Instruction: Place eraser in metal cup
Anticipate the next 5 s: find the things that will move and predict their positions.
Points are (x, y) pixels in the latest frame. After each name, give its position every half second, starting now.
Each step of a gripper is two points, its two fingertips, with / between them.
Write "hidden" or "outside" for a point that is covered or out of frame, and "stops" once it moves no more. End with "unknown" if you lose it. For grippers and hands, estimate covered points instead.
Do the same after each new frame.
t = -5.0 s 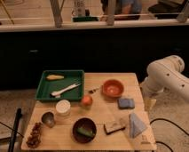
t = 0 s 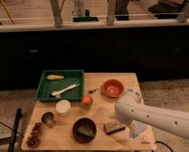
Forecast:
whiteboard eraser: (114, 127) (114, 127) (114, 127) (114, 127) (114, 127) (114, 127) (114, 128) (115, 127) (115, 125) (115, 122) (115, 119)
robot's right gripper: (132, 131)/(111, 120) (131, 130)/(110, 120) (130, 130)/(109, 120) (130, 132)/(110, 120) (129, 134)/(111, 120) (129, 135)/(112, 120) (127, 136)/(113, 123) (121, 132)/(117, 128) (119, 130)/(118, 129) (119, 122)/(117, 122) (118, 117)/(117, 116)

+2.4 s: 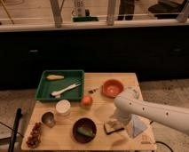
whiteboard eraser: (114, 127) (114, 128) (115, 128) (115, 125) (115, 122) (115, 119) (109, 118) (103, 117) (96, 116) (89, 114) (83, 113)
robot's right gripper: (129, 135)/(111, 120) (128, 136)/(112, 122) (122, 133)/(115, 127) (119, 130)/(118, 129) (119, 124)/(117, 123) (118, 118)/(117, 117) (113, 117)/(112, 116) (104, 115)/(103, 115) (98, 113)/(97, 113) (91, 111)/(89, 110) (82, 108)/(81, 108)

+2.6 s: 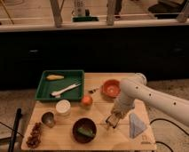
whiteboard eraser: (115, 119) (108, 118) (101, 116) (95, 115) (88, 114) (81, 113) (75, 112) (68, 111) (61, 109) (56, 109) (52, 109)
robot's right gripper: (118, 117)/(117, 116) (111, 117)/(110, 116) (103, 115)/(102, 114) (96, 113)/(95, 112) (90, 111)/(89, 110) (81, 108)/(80, 108) (73, 107)/(72, 107) (67, 106)/(66, 106) (62, 105)/(60, 105) (57, 106)/(56, 106) (53, 106)/(52, 106)

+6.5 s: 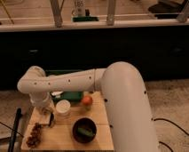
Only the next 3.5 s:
robot's right gripper: (49, 114)/(44, 115) (56, 115)/(37, 118) (57, 114)/(34, 118) (57, 114)/(34, 118) (58, 113)/(35, 116) (58, 112)/(35, 115) stops

